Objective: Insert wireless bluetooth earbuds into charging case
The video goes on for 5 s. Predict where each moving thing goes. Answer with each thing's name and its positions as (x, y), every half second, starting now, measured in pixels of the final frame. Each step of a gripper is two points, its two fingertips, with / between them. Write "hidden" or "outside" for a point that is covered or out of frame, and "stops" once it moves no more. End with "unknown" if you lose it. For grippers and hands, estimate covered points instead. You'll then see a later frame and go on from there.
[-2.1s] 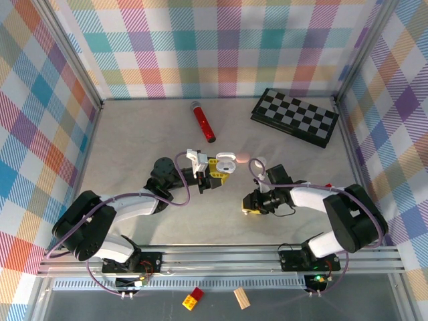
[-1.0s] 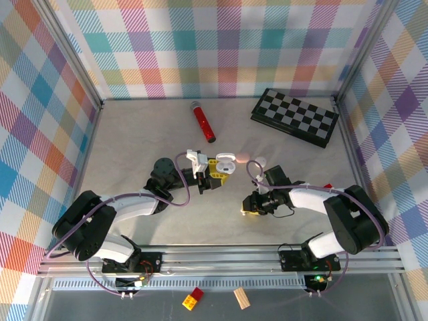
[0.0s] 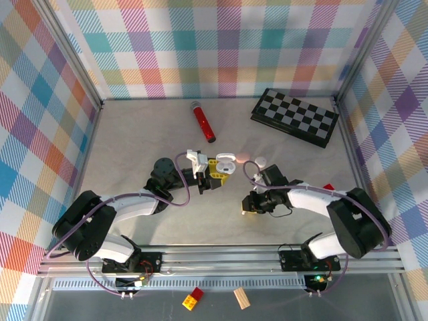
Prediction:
white earbud charging case: (226, 164) (226, 164) (226, 164) (226, 165) (227, 166) (227, 167) (227, 167) (227, 167) (223, 164) (220, 163) (217, 161)
white wireless earbud: (243, 213) hidden hidden hidden (228, 171) (226, 170) (225, 170) (224, 169) (220, 167) (217, 165) (214, 164)
robot's right gripper: (243, 206)/(246, 207) (259, 191)/(263, 192) (266, 190)/(269, 190) (258, 170)/(261, 170) (236, 162)/(238, 159) (230, 164)/(233, 162) (232, 165)/(235, 163) (230, 166)/(238, 159) (250, 179)/(261, 173) (248, 191)/(259, 191) (243, 193)/(255, 193)

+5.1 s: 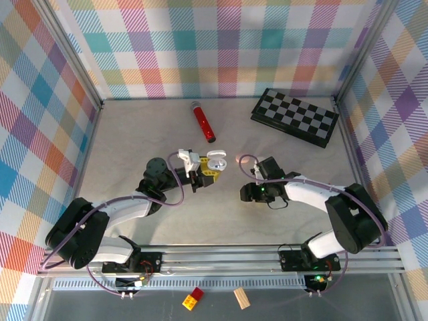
white earbud charging case: (217, 160) (199, 152) (185, 146) (171, 140) (167, 138) (167, 138) (167, 138) (167, 138) (187, 146) (213, 157) (226, 166)
white wireless earbud: (213, 164) (197, 157) (184, 151) (170, 145) (165, 143) (165, 143) (165, 143) (166, 144) (185, 151) (211, 162) (222, 169)
robot's left gripper: (218, 162)/(220, 170) (198, 153)/(202, 160) (189, 149)/(193, 155) (171, 142)/(176, 147) (168, 141)/(174, 145) (168, 141)/(174, 145) (168, 141)/(174, 145) (169, 142)/(175, 146) (186, 147)/(191, 152) (215, 159)/(219, 166) (229, 167)/(232, 174)
robot's right gripper: (243, 195)/(254, 195) (239, 199)/(250, 198) (235, 202)/(246, 201) (233, 196)/(245, 191) (237, 203)/(243, 196) (240, 201)/(244, 196) (241, 200)/(244, 197) (241, 195)/(245, 192) (239, 178)/(243, 177) (234, 167)/(237, 166) (229, 163)/(232, 162)

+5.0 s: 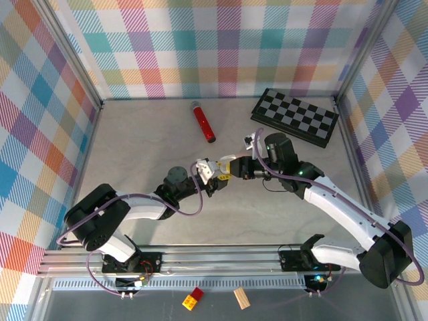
white earbud charging case: (226, 166) (230, 167) (231, 166) (231, 165) (230, 166) (230, 166) (230, 165) (231, 162) (230, 161) (233, 163) (242, 171)
robot's left gripper: (228, 167)/(232, 174) (233, 168)/(237, 175) (233, 166)/(237, 174) (232, 166)/(236, 173) (232, 166)/(236, 173) (232, 167)/(236, 174) (231, 164)/(235, 171) (231, 161)/(235, 168) (232, 160)/(236, 167) (226, 157)/(236, 174) (220, 169)/(231, 193)
robot's right gripper: (229, 163)/(232, 162) (228, 162)/(231, 161) (229, 161)/(232, 161) (228, 162)/(232, 162) (230, 160)/(239, 157) (225, 149)/(236, 147) (238, 153)/(249, 153) (234, 153)/(239, 158) (233, 152)/(235, 155) (236, 154)/(237, 156) (247, 166)/(249, 168)

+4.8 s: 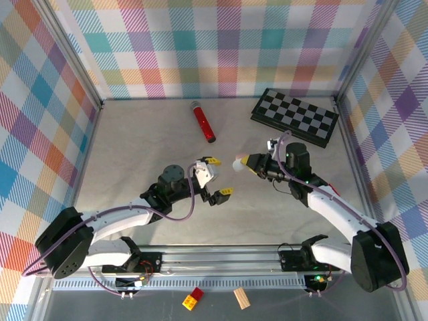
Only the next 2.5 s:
white earbud charging case: (240, 165) (244, 180) (248, 185) (250, 189) stops
robot's left gripper: (222, 164)/(233, 188) (219, 174)/(229, 198) (219, 175)/(228, 199) (191, 154)/(209, 172) (139, 157)/(163, 161) (139, 161)/(161, 162)
robot's right gripper: (245, 158)/(247, 159) (248, 173)/(250, 175) (249, 179)/(255, 183) (262, 156)/(282, 161) (282, 159)/(305, 158) (286, 154)/(309, 154)

